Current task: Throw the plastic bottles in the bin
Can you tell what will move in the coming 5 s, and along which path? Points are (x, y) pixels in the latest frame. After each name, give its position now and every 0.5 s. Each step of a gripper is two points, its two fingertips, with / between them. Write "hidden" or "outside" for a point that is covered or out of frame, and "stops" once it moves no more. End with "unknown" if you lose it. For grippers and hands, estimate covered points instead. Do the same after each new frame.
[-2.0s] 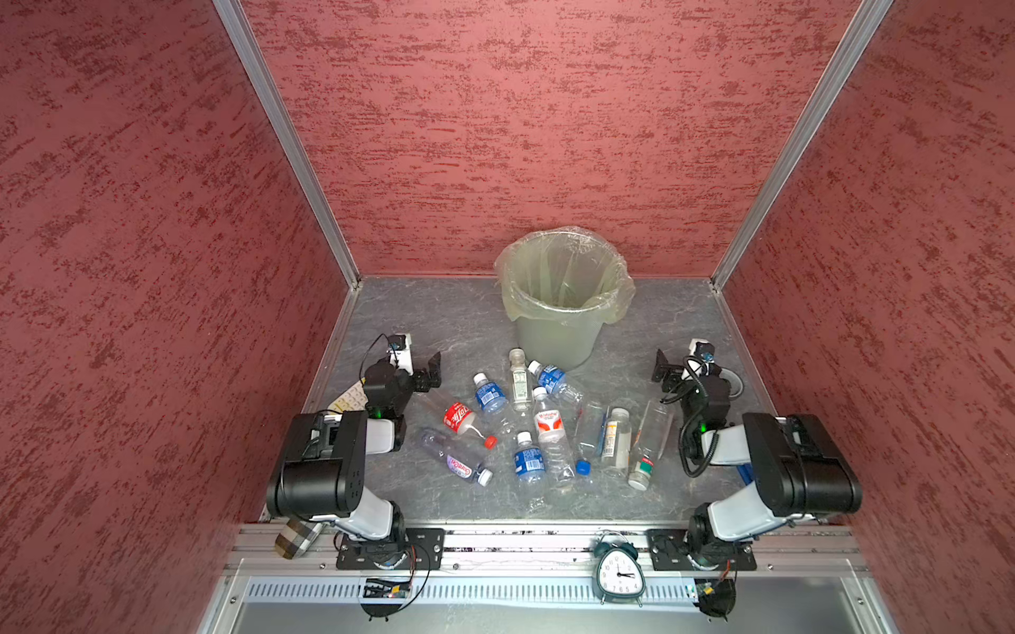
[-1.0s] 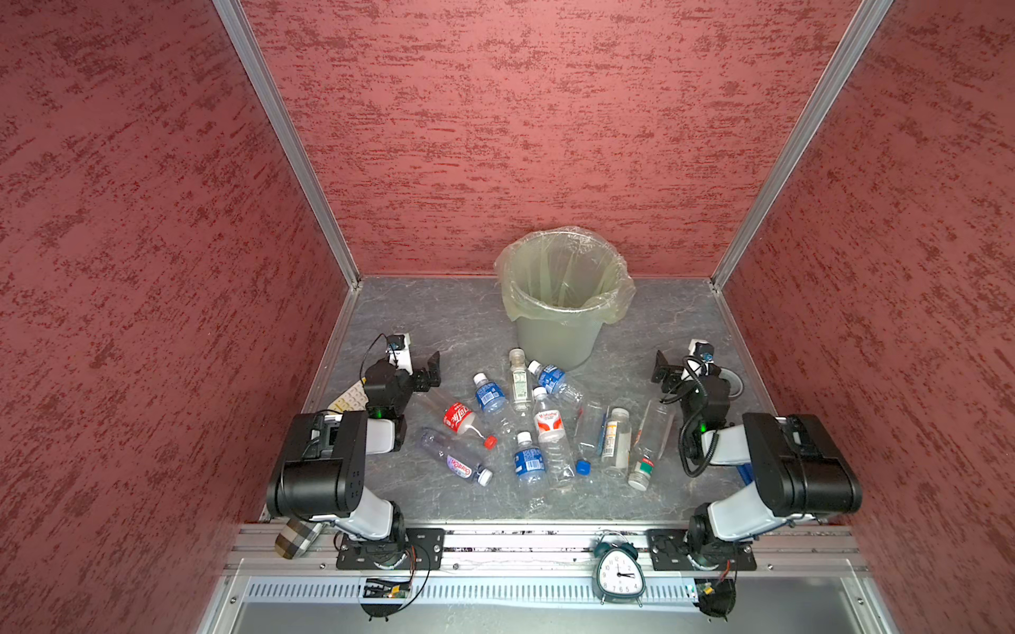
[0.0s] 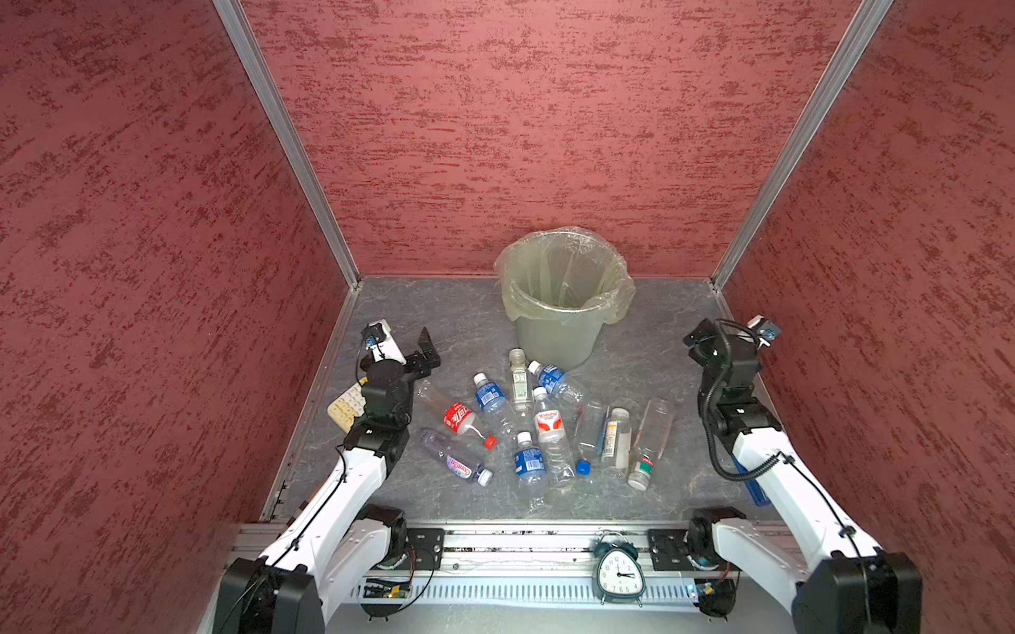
clear bottle with green and red label: (650, 444) (650, 444) (650, 444) (650, 444) (650, 444) (649, 445) (650, 444) (647, 438) (638, 428) (623, 407) (620, 364)
robot's left gripper: (385, 343)/(425, 330) (410, 371)/(449, 362) (423, 400)/(462, 394) (425, 407)/(463, 400) (426, 411)/(464, 405) (427, 412)/(465, 406) (429, 413)/(467, 407) (431, 413)/(469, 409) (441, 416)/(474, 416) (452, 416)/(481, 420) (454, 417)/(483, 421)
robot's right gripper: (705, 320)/(740, 348) (664, 364)/(701, 384) (649, 406)/(685, 423) (641, 425)/(678, 442) (639, 425)/(671, 440) (639, 433)/(670, 446) (643, 431)/(666, 440) (642, 426)/(665, 433) (628, 416)/(651, 420) (606, 404)/(630, 403) (602, 364)/(628, 361)

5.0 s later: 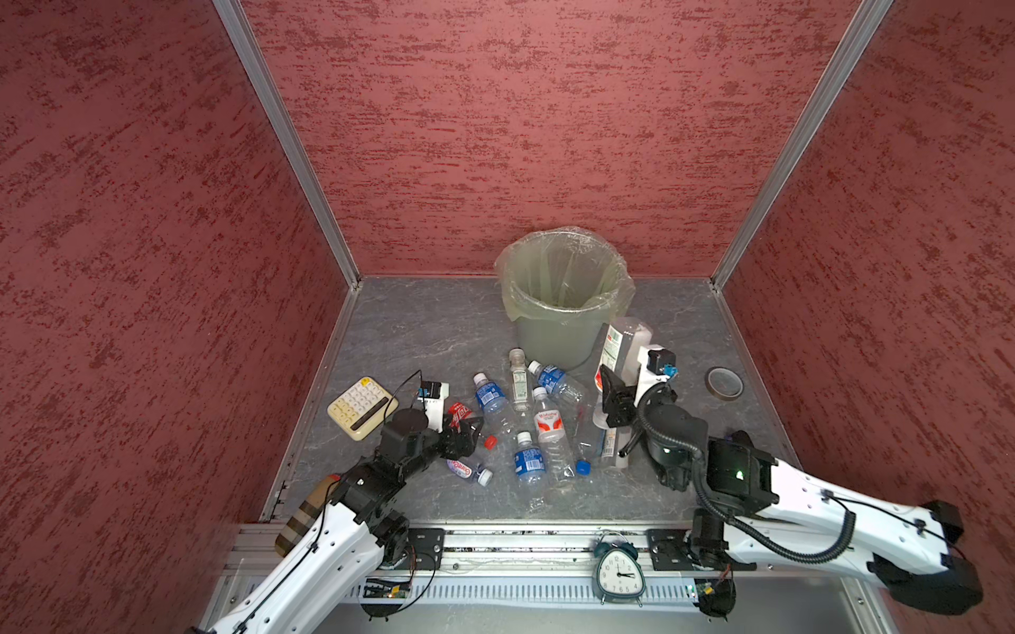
clear bottle with green and red label: (620, 372) (622, 239) (579, 279) hidden hidden hidden hidden hidden hidden hidden hidden
robot's left gripper: (454, 417)/(483, 421) (452, 414)/(482, 419) (446, 414)/(479, 419) (437, 417)/(475, 417) (435, 406)/(471, 399) (455, 429)/(489, 427) (485, 446)/(520, 447) (506, 454)/(537, 454) (514, 461)/(546, 460) (511, 471)/(544, 470) (513, 475)/(543, 474)
robot's right gripper: (603, 368)/(628, 365) (605, 232)/(632, 235) (577, 215)/(620, 219) (613, 256)/(657, 260) (613, 331)/(653, 333) (608, 369)/(645, 370) (615, 390)/(653, 393) (621, 393)/(659, 398) stops

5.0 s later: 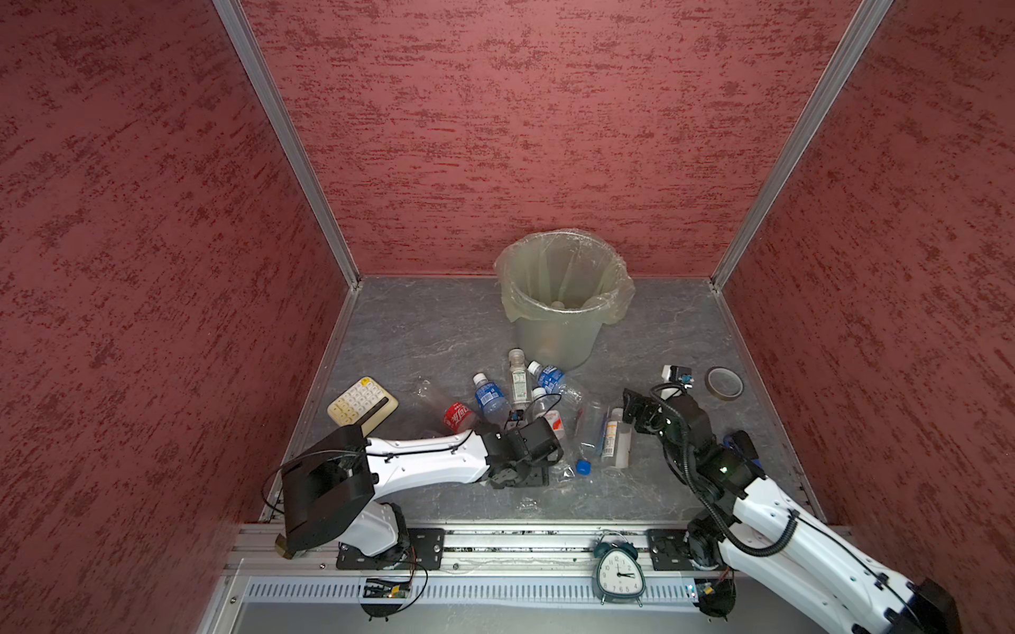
clear bottle with blue label: (528, 471) (525, 470) (521, 463) (512, 446) (498, 428) (513, 371) (548, 290) (571, 298) hidden hidden hidden
robot's left gripper: (513, 475)/(543, 474) (517, 476)/(540, 475) (515, 466)/(537, 467) (499, 447)/(521, 450) (483, 428)/(504, 434) (489, 389)/(511, 396) (527, 235)/(566, 236) (513, 245)/(553, 246) (492, 274)/(531, 277) (473, 306)/(512, 310) (461, 350)/(499, 352)
robot's right gripper: (624, 391)/(661, 396) (623, 392)/(660, 397) (626, 390)/(662, 395) (624, 391)/(660, 396) (624, 392)/(659, 396) (623, 393)/(658, 397) (623, 392)/(659, 397) (622, 391)/(660, 396) (601, 395)/(638, 395) (569, 404)/(607, 398) (542, 413)/(579, 402)

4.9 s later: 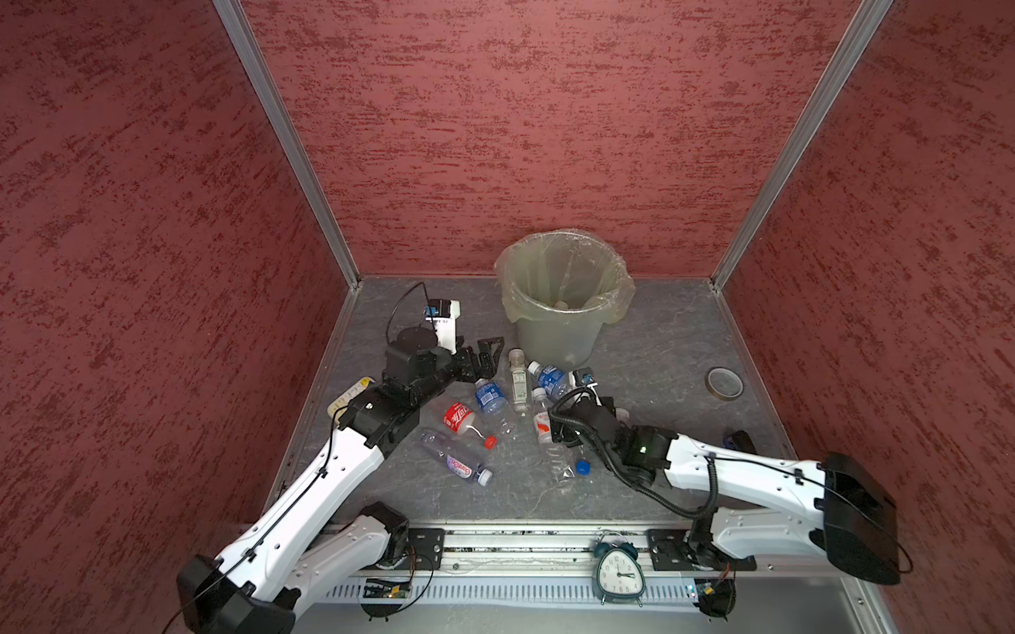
clear bottle with red and white label: (552, 436) (552, 436) (552, 436) (552, 435) (550, 436) (557, 425) (568, 415) (589, 406) (612, 393) (611, 362) (576, 293)
robot's left gripper: (464, 338)/(502, 340) (452, 382)/(488, 382) (445, 398)/(481, 396) (443, 407)/(479, 403) (443, 409)/(479, 406) (444, 409)/(480, 406) (450, 412)/(486, 410) (472, 418)/(508, 427) stops
robot's right gripper: (548, 411)/(586, 401) (532, 420)/(569, 407) (531, 429)/(567, 417) (528, 434)/(563, 423) (532, 435)/(557, 427) (538, 423)/(557, 418) (556, 419)/(577, 414) (575, 410)/(596, 405) (595, 392)/(619, 385) (596, 359)/(624, 353) (578, 191)/(627, 196)

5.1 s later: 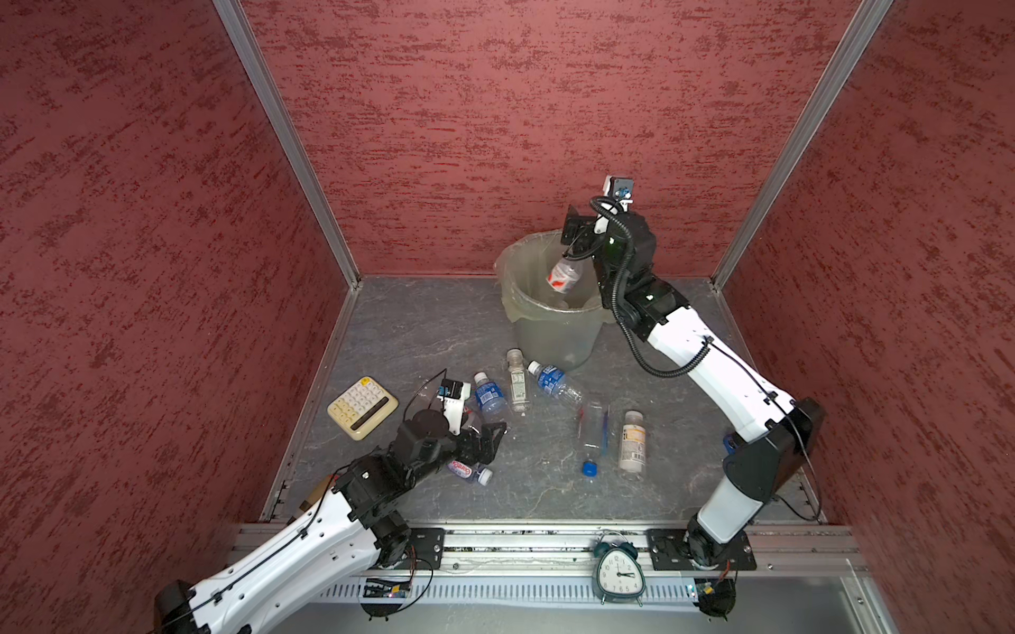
clear bottle with red and white label: (566, 274) (547, 285) stops
robot's left gripper: (469, 416)/(505, 427) (460, 417)/(498, 423) (450, 423)/(489, 420) (446, 436)/(484, 429) (432, 463)/(471, 447) (433, 474)/(469, 452) (437, 473)/(469, 451) (441, 470)/(469, 450) (441, 471)/(466, 453) (443, 467)/(459, 455) (435, 460)/(454, 448)
robot's right gripper: (573, 206)/(620, 207) (609, 226)/(659, 228) (601, 301)/(645, 300) (597, 352)/(639, 350) (598, 376)/(639, 375) (601, 383)/(641, 384) (601, 384)/(641, 386) (598, 395)/(637, 396) stops

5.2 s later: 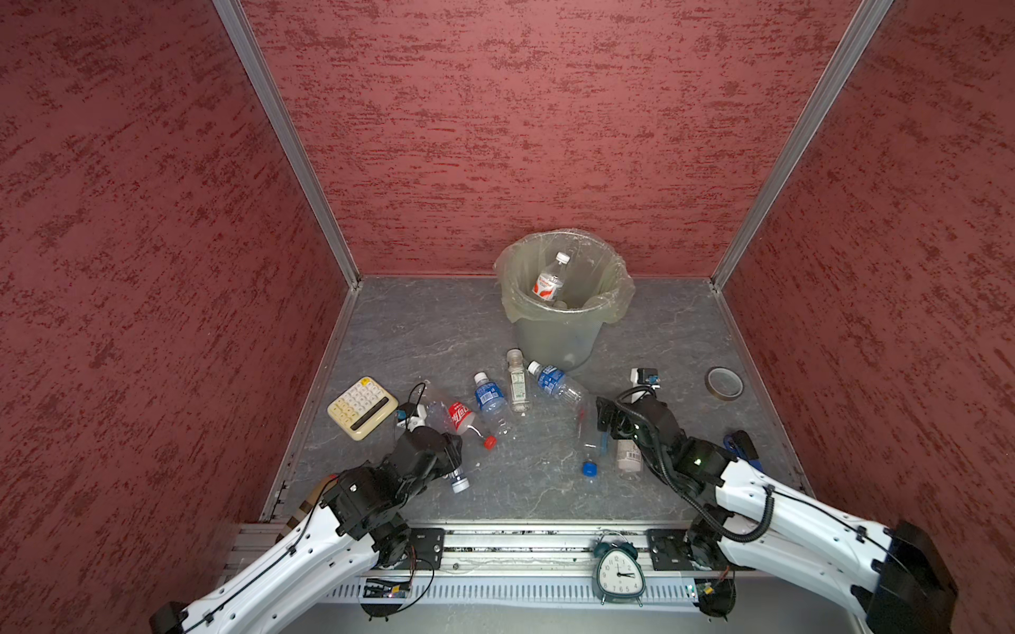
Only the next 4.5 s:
clear bottle with purple label: (441, 455) (458, 425) (480, 375) (519, 268) hidden hidden hidden hidden hidden hidden
robot's left gripper: (440, 448)/(460, 440) (456, 415)/(477, 416) (472, 387)/(495, 391) (520, 228)/(560, 227) (516, 234)/(556, 233) (478, 277)/(517, 277) (463, 333)/(499, 333) (464, 370)/(497, 371) (463, 380)/(496, 382) (464, 379)/(497, 382)
robot's right gripper: (597, 400)/(636, 401) (600, 404)/(638, 404) (600, 403)/(638, 403) (607, 399)/(645, 399) (607, 404)/(646, 404) (607, 410)/(647, 413) (613, 417)/(651, 422) (615, 425)/(651, 430) (615, 434)/(646, 439) (614, 438)/(644, 442)

